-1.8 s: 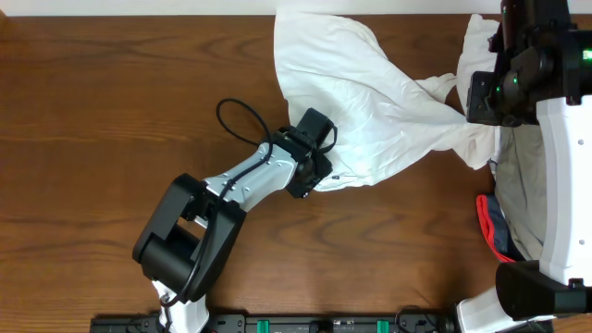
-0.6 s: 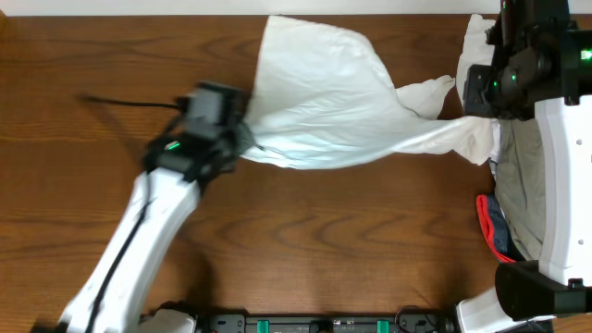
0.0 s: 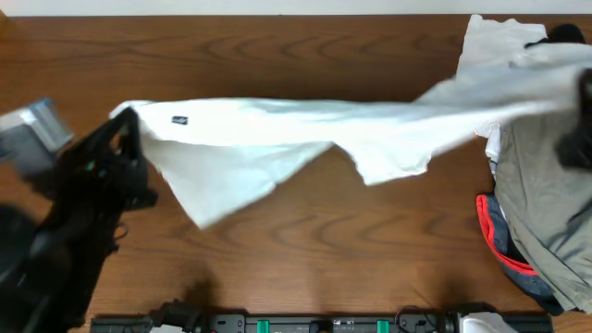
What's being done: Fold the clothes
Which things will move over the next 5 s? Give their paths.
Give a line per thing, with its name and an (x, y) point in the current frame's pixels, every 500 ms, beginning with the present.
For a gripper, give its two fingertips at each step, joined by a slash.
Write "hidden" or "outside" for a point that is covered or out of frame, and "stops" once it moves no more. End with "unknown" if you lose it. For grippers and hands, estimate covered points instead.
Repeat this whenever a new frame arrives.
white T-shirt with black lettering: (316, 132) (334, 185) (331, 125) (319, 45) (317, 78) (314, 111) (313, 131) stops
robot's left gripper: (121, 113)/(123, 113) (156, 66)/(157, 65) (172, 2)/(173, 1) (126, 39)/(128, 38) (140, 134)/(141, 134) (141, 156)/(142, 155) (158, 126)/(159, 126) (162, 125)/(180, 119) (162, 138)/(182, 132) (189, 167)/(204, 162) (204, 170)/(218, 166)
robot's right gripper: (584, 71)/(584, 71) (527, 34)/(527, 34) outside (524, 42)/(524, 42) (465, 129)/(465, 129) (456, 162)/(456, 162) (443, 120)/(443, 120) (430, 124)/(443, 125) (427, 130)/(439, 130) (404, 156)/(412, 156) (394, 161)/(402, 161)

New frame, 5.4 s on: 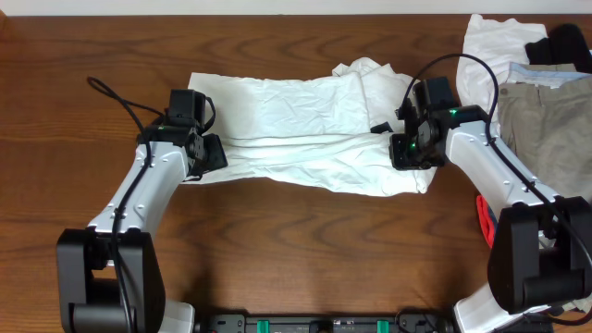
white T-shirt with black lettering: (313, 132) (313, 132) (313, 132) (313, 132) (313, 132) (313, 132) (311, 134) (297, 144) (272, 158) stops
robot's left gripper: (188, 163)/(216, 155) (191, 172)/(216, 165) (203, 167)/(206, 166) (199, 126)/(200, 126) (186, 135)/(209, 127) (190, 156)/(211, 149) (203, 158)/(221, 152) (188, 196)/(195, 192) (170, 216)/(177, 212) stops
robot's right gripper: (394, 162)/(401, 161) (395, 162)/(401, 161) (395, 162)/(401, 162) (396, 162)/(401, 162) (397, 163)/(400, 163) (398, 163)/(401, 163) (398, 164)/(402, 164) (402, 166)/(406, 165) (398, 141)/(404, 141) (378, 107)/(383, 107) (375, 122)/(377, 123)

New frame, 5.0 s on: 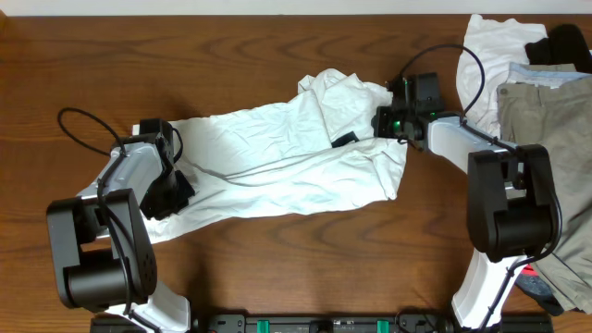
white T-shirt with black lettering: (272, 158) (281, 149) (287, 146) (290, 147) (290, 147) (290, 147) (290, 147) (289, 144) stops
robot's left gripper: (168, 214)/(175, 210) (158, 190)/(166, 186) (158, 181)/(166, 177) stops
robot's right gripper: (375, 122)/(377, 123) (414, 116)/(419, 117) (418, 120)/(426, 123) (446, 113)/(463, 118) (401, 168)/(418, 170) (387, 179)/(402, 179) (394, 183)/(403, 183) (404, 181)/(404, 181) (401, 104)/(416, 104) (406, 122)/(417, 123) (391, 127)/(403, 128)

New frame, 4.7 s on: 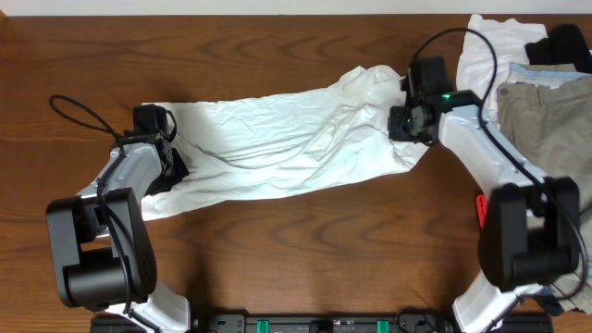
white T-shirt with black lettering: (286, 142) (286, 142) (286, 142) (286, 142) (288, 143) (289, 143) (289, 144) (290, 145) (291, 146) (294, 149) (301, 153)
robot's right gripper: (396, 129)/(407, 130) (394, 129)/(405, 130) (406, 118)/(417, 122) (402, 118)/(411, 123) (409, 122)/(409, 122) (434, 91)/(434, 91) (430, 102)/(430, 102) (440, 126)/(440, 126) (444, 124)/(444, 124) (414, 162)/(414, 162) (453, 197)/(467, 198)

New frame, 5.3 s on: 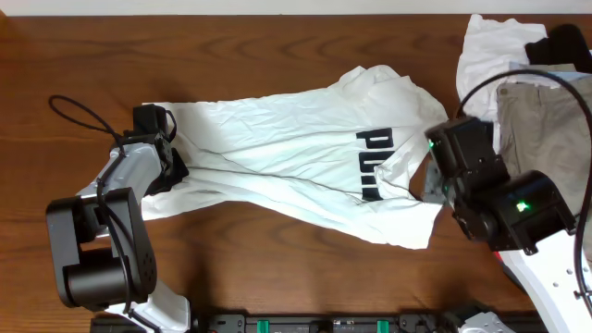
robot's right gripper: (439, 169)/(459, 171) (405, 163)/(416, 162) (383, 176)/(394, 175) (378, 176)/(390, 174) (377, 175)/(389, 172) (387, 180)/(387, 180) (472, 183)/(477, 185) (445, 190)/(452, 190) (415, 218)/(427, 217) (417, 215)/(429, 214) (417, 210)/(435, 209)

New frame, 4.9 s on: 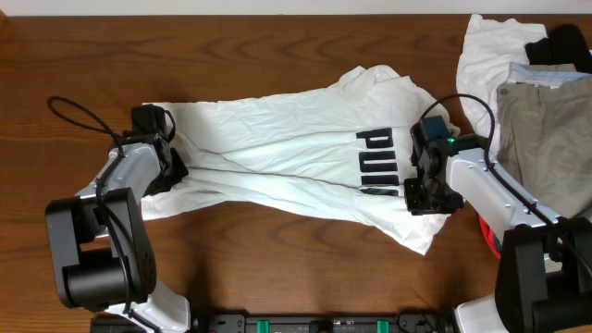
robot's right gripper: (417, 211)/(432, 210) (415, 211)/(437, 209) (413, 214)/(426, 212) (411, 199)/(428, 197) (410, 214)/(428, 212) (415, 214)/(415, 214) (427, 155)/(427, 155) (433, 112)/(433, 112) (434, 113)/(453, 113) (426, 166)/(450, 167) (405, 193)/(423, 195)

